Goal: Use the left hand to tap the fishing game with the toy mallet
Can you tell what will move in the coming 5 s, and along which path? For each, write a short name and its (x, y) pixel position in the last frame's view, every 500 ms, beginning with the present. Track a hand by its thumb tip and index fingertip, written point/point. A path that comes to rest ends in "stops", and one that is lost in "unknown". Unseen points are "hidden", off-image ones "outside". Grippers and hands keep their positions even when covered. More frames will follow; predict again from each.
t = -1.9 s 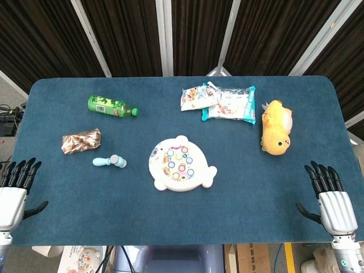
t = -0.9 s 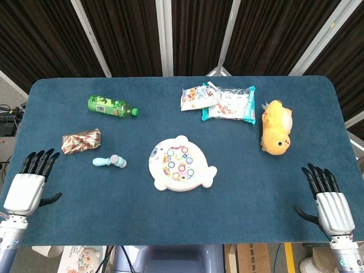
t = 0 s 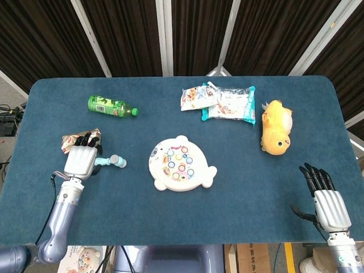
light blue toy mallet: (111, 162) (111, 162) (111, 162) (111, 162) (111, 162) (111, 162) (111, 160) (117, 156) (126, 148) (144, 138) (159, 137)
left robot hand: (100, 164)/(98, 138) (104, 161)/(102, 140) (111, 159)/(110, 142) (114, 159)/(112, 142) (113, 158)/(110, 142) (113, 158)/(110, 143) (113, 156)/(113, 151) (118, 154)/(119, 148) (126, 147)/(128, 141) (145, 138)/(148, 131) (160, 137)/(163, 131)

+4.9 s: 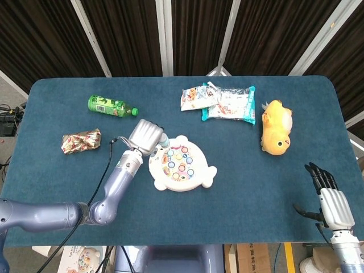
light blue toy mallet: (158, 135) (163, 142) (164, 142) (165, 143) (167, 142) (174, 145) (174, 146) (174, 147) (162, 146) (132, 156) (115, 167)
left robot hand: (159, 135)/(162, 129) (164, 142)/(167, 137) (165, 143)/(168, 138) (166, 144)/(170, 138) (168, 143)/(172, 138) (175, 145)/(179, 141) (175, 147)/(179, 143) (175, 148)/(180, 144) (163, 146)/(168, 140) (133, 155)/(137, 149) (117, 166)/(119, 159)

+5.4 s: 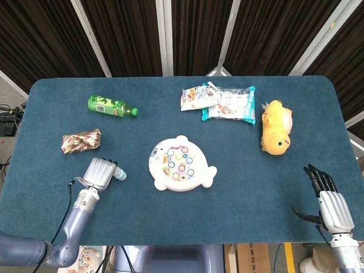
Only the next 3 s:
left robot hand: (114, 169)/(116, 163) (115, 170)/(117, 164) (112, 172)/(115, 161) (111, 171)/(115, 158) (110, 171)/(113, 156) (100, 181)/(105, 154) (88, 193)/(93, 154)

